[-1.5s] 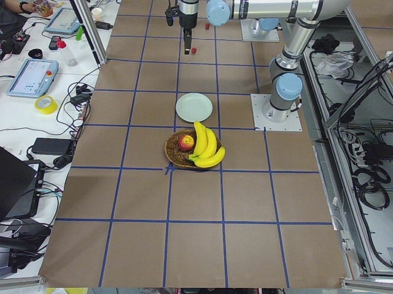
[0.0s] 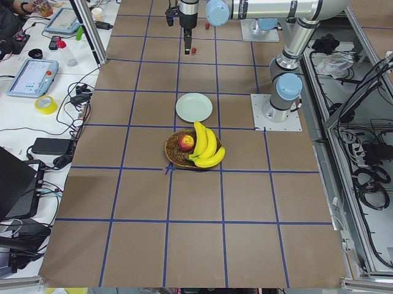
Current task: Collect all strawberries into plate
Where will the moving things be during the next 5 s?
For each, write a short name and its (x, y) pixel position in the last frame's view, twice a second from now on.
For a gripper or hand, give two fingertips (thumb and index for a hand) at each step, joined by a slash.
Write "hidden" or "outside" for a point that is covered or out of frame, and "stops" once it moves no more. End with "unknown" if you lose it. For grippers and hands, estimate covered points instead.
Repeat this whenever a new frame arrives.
human hand: (41, 7)/(45, 10) (28, 13)/(29, 16) (15, 20)/(13, 23) (6, 25)/(1, 28) (8, 26)/(1, 30) stops
robot's right gripper: outside outside outside (180, 3)/outside (183, 24)/(184, 16) (188, 41)/(188, 32) (192, 50)/(192, 42) (193, 53)/(193, 44) (195, 54)/(194, 47) (195, 53)/(195, 50) (192, 55)/(192, 51)

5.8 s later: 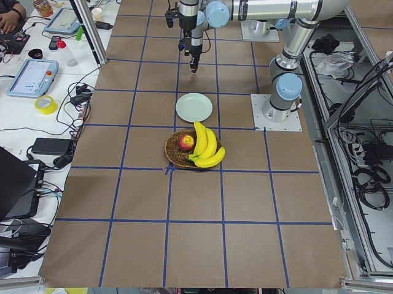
robot's right gripper: (195, 73)/(196, 70) (193, 75)/(196, 71) (186, 56)/(191, 48) (189, 23)/(192, 15) (191, 17)/(193, 9) (192, 27)/(194, 20) (191, 28)/(192, 22) (195, 29)/(195, 22) (195, 27)/(195, 24) (190, 24)/(190, 22) (188, 32)/(188, 30)

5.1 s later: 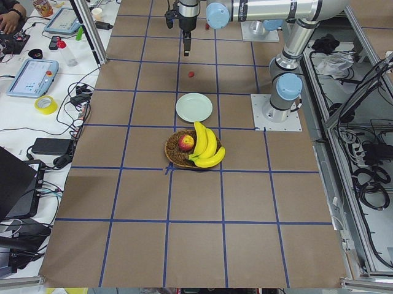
red strawberry: hidden (194, 58) (195, 61) (195, 65) (196, 69) stops
robot's right gripper: (188, 35)/(188, 33) (197, 59)/(197, 57) (200, 68)/(200, 65) (197, 44)/(198, 35) (194, 15)/(196, 5) (198, 15)/(200, 7) (204, 27)/(206, 19) (206, 30)/(207, 23) (207, 31)/(208, 24) stops

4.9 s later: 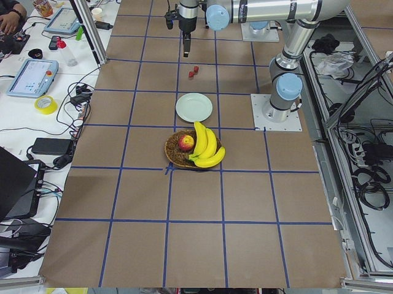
red strawberry: (208, 26) (202, 21) (195, 30) (189, 48) (184, 63) (189, 69) (194, 75) (195, 78) stops
robot's left gripper: (186, 57)/(185, 46) (186, 57)/(185, 46) (186, 58)/(185, 46) (185, 58)/(184, 46) (185, 58)/(184, 46) (185, 58)/(184, 46) (185, 58)/(184, 46) (185, 60)/(184, 49) (184, 63)/(183, 52) (186, 69)/(184, 57) (191, 73)/(191, 61)
robot's right gripper: (207, 29)/(207, 26) (203, 25)/(203, 22) (191, 23)/(192, 20) (184, 47)/(186, 43) (185, 67)/(188, 64) (189, 74)/(192, 71) (195, 80)/(198, 77) (194, 80)/(201, 73) (192, 56)/(197, 48) (186, 9)/(189, 2) outside

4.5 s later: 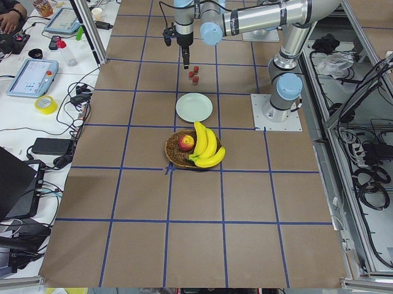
red strawberry: (195, 80) (195, 80) (195, 80) (195, 80) (195, 80) (194, 79) (193, 84) (190, 94) (188, 105) (187, 111) (187, 114)
human hand: (12, 28)/(4, 33) (12, 28)/(5, 33) (12, 28)/(6, 33) (13, 28)/(6, 33) outside (37, 2)/(41, 5) stops
robot's left gripper: (186, 69)/(185, 57) (191, 74)/(191, 61) (193, 77)/(195, 64) (195, 83)/(197, 70) (196, 84)/(198, 74) (196, 83)/(197, 76) (192, 79)/(193, 75) (183, 83)/(183, 79) (186, 105)/(186, 101) (190, 114)/(190, 107) (183, 108)/(183, 95)
robot's right gripper: (186, 7)/outside outside outside outside outside outside outside stops

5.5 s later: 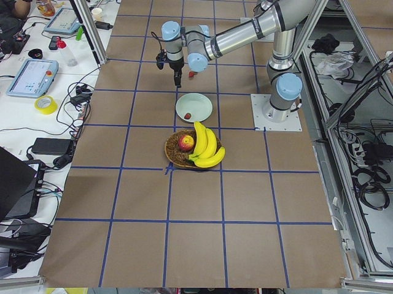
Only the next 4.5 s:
red strawberry: (191, 74) (191, 74) (191, 74) hidden hidden hidden (186, 75) (183, 86) (186, 105) (185, 111)
robot's left gripper: (180, 87)/(180, 75) (183, 74)/(183, 62) (189, 76)/(186, 65) (193, 79)/(188, 68) (194, 81)/(190, 72) (193, 80)/(191, 74) (185, 74)/(183, 70) (184, 92)/(183, 88) (188, 108)/(189, 103) (186, 105)/(186, 94)

